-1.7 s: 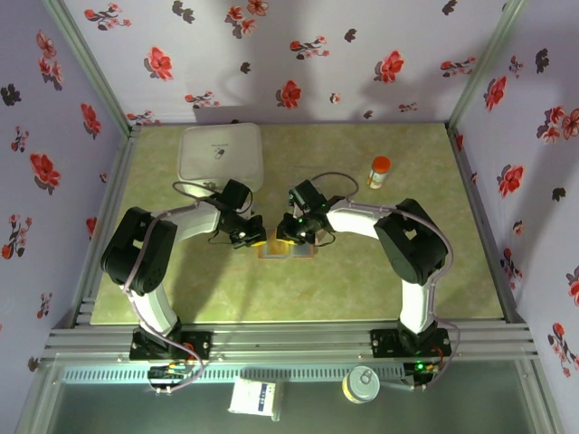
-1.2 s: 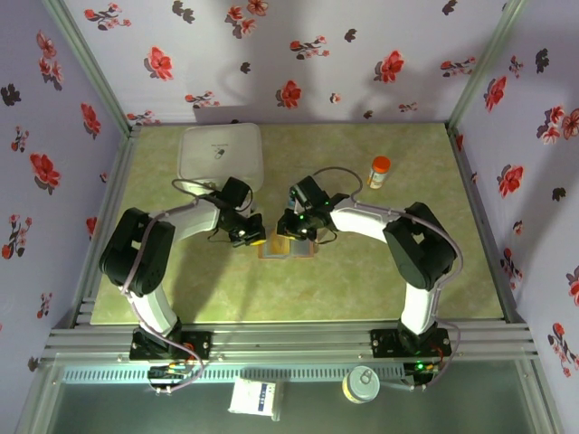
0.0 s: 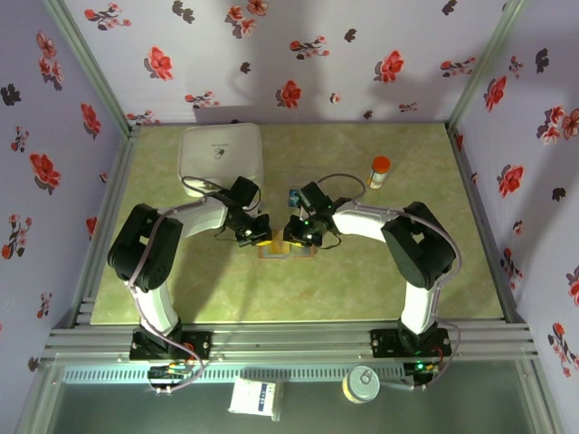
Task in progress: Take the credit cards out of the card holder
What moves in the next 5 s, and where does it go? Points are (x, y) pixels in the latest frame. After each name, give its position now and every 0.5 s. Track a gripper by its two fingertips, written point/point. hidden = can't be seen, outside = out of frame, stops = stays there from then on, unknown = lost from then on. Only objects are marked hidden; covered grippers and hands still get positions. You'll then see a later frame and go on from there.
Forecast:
yellow credit card: (280, 241) (280, 241) (283, 239) (287, 237) (292, 235) (302, 229) (313, 215) (318, 199) (313, 193) (309, 186) (306, 184)
robot's left gripper: (270, 241)/(270, 241) (270, 242)/(270, 241) (270, 242)/(271, 241) (271, 241)/(271, 241) (271, 241)/(271, 241) (271, 240)/(271, 240) (269, 232)/(270, 232) (266, 231)/(267, 231) (259, 234)/(260, 233) (256, 236)/(256, 236) (255, 239)/(255, 239)
robot's right gripper: (286, 240)/(292, 242) (286, 239)/(289, 240) (287, 237)/(288, 237) (292, 233)/(292, 234) (298, 231)/(298, 232) (305, 224)/(305, 224) (317, 219)/(317, 218) (318, 189)/(318, 188) (309, 176)/(309, 175) (307, 180)/(307, 179) (306, 186)/(306, 185)

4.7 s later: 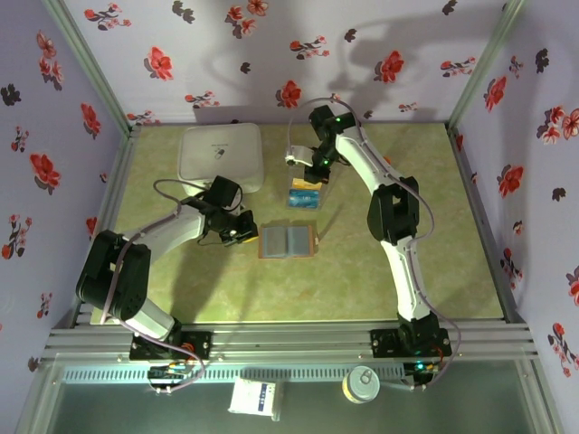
robot's right gripper: (307, 182)/(307, 181) (305, 188)/(305, 187) (303, 187)/(304, 182) (305, 177)/(306, 176) (300, 188)/(301, 187) (304, 195)/(304, 195) (309, 179)/(309, 178) (304, 194)/(305, 194) (308, 196)/(309, 195) (310, 183)/(311, 183) (309, 176)/(309, 175)

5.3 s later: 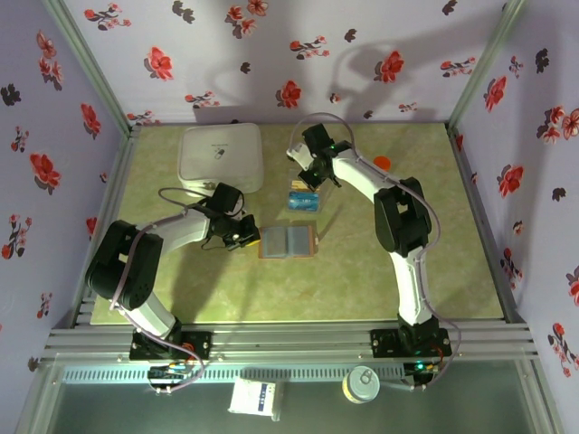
robot's right gripper: (308, 179)/(309, 179) (311, 179)/(311, 179) (299, 198)/(300, 197) (286, 222)/(287, 222) (278, 228)/(281, 228) (276, 233)/(281, 234) (277, 238)/(281, 239) (281, 240)/(286, 241) (283, 240)/(287, 241) stops

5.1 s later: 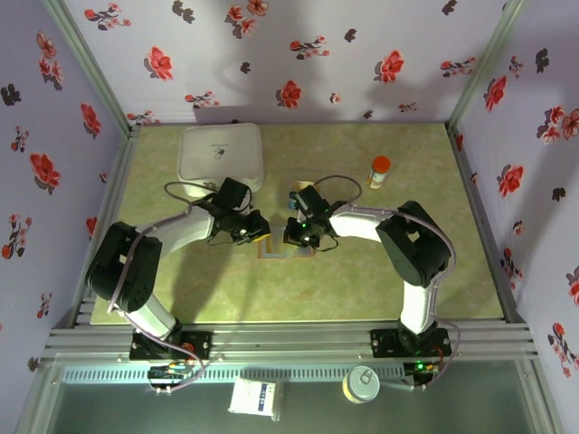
robot's left gripper: (266, 235)/(269, 233) (268, 241)/(274, 238) (273, 238)/(276, 236) (279, 231)/(281, 230) (295, 231)/(297, 230) (299, 235)/(303, 234) (299, 224)/(304, 222) (276, 231)/(280, 229) (269, 241)/(271, 239) (265, 238)/(267, 237) (265, 240)/(266, 240)
robot's right gripper: (287, 242)/(288, 242) (287, 241)/(289, 242) (287, 240)/(289, 241) (290, 234)/(293, 235) (310, 227)/(312, 229) (313, 232)/(316, 233) (313, 231)/(316, 233) (298, 229)/(301, 231) (286, 236)/(291, 238) (282, 237)/(287, 239) (279, 237)/(283, 239)

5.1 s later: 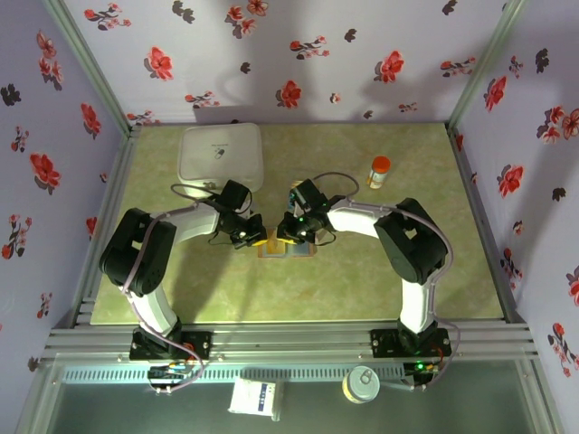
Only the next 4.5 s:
yellow credit card: (276, 241) (278, 241) (280, 241) (280, 241) (280, 241) (280, 241) (280, 241) (280, 240) (281, 239) (289, 236)
robot's right gripper: (279, 238)/(283, 240) (282, 239)/(287, 240) (282, 234)/(288, 236) (283, 236)/(289, 237) (284, 238)/(290, 240) (284, 239)/(291, 241) (284, 240)/(291, 241) (283, 239)/(287, 241) (286, 236)/(287, 236) (294, 232)/(295, 232)

